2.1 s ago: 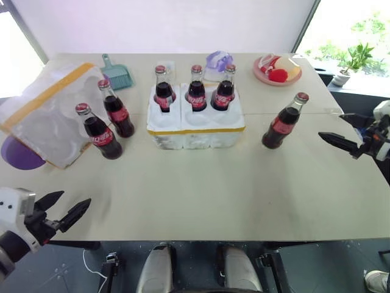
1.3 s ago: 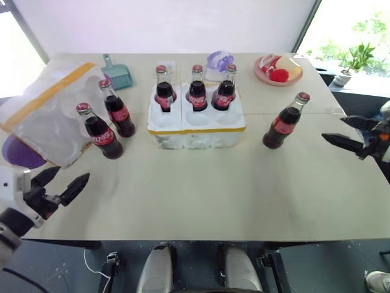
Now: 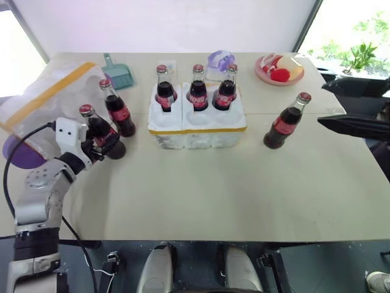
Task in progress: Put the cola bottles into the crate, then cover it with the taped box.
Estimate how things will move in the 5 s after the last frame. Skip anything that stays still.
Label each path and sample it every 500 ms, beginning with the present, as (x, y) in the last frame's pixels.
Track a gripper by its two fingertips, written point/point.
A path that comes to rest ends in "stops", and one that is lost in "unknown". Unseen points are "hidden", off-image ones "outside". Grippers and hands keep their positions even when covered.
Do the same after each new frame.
glass cola bottle: (104, 134) (141, 93) (194, 89) (197, 104) (199, 111) stops
glass cola bottle: (118, 110) (118, 110) (118, 110) (118, 110) (118, 110) (118, 110) (118, 110) (125, 107) (141, 102) (158, 97) (166, 106)
left gripper: (96, 127)/(119, 134) (140, 92)/(165, 103) (191, 84)/(211, 95) (193, 99)/(213, 112) (139, 105)/(164, 114) (104, 104)/(131, 110) (108, 104)/(132, 110) (119, 105)/(139, 110) (136, 102)/(156, 108) (154, 98)/(173, 106) (157, 96)/(178, 103)
right gripper: (317, 120)/(321, 87) (310, 119)/(316, 87) (302, 114)/(311, 82) (290, 117)/(303, 88) (286, 116)/(299, 87) (283, 115)/(296, 85) (284, 113)/(297, 83) (285, 113)/(299, 83) (285, 114)/(300, 85) (285, 115)/(301, 87) (286, 120)/(303, 94)

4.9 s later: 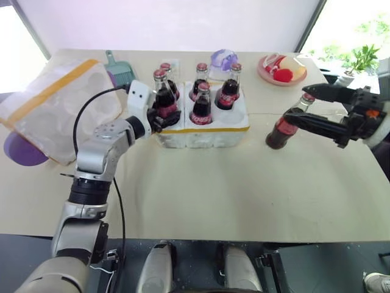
glass cola bottle: (166, 104) (165, 113) (165, 113) (165, 113) (164, 113) (158, 112) stops
glass cola bottle: (284, 123) (284, 123) (284, 123) (284, 123) (285, 111) (277, 69) (233, 95) (226, 107) stops
left gripper: (161, 104)/(181, 112) (143, 60)/(165, 70) (171, 128)/(183, 154) (182, 127)/(193, 154) (184, 125)/(195, 154) (179, 122)/(192, 150) (178, 116)/(192, 143) (162, 119)/(176, 146) (102, 134)/(115, 165) outside outside
right gripper: (284, 116)/(302, 89) (294, 139)/(311, 115) (285, 147)/(307, 137) (275, 132)/(298, 124) (264, 115)/(288, 107) (254, 75)/(276, 65) (215, 107)/(234, 93) (218, 108)/(237, 92) (269, 79)/(282, 57) (285, 89)/(288, 60) (283, 87)/(288, 56)

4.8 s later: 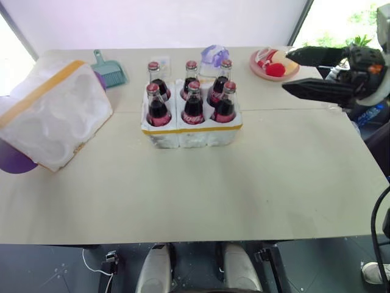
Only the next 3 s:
white foam box with yellow tape: (46, 114) (46, 114) (50, 104) (130, 55) (192, 34) (196, 79) (196, 90)
left gripper: outside (15, 146)/(27, 162) (15, 139)/(24, 151) (73, 75)/(80, 88) (122, 37)/(128, 50) (134, 70)/(140, 82) (126, 86)/(141, 109)
right gripper: (282, 85)/(285, 56) (285, 89)/(292, 57) (289, 98)/(295, 69) (292, 99)/(302, 72) (296, 99)/(309, 73) (296, 93)/(310, 68) (292, 113)/(306, 89)

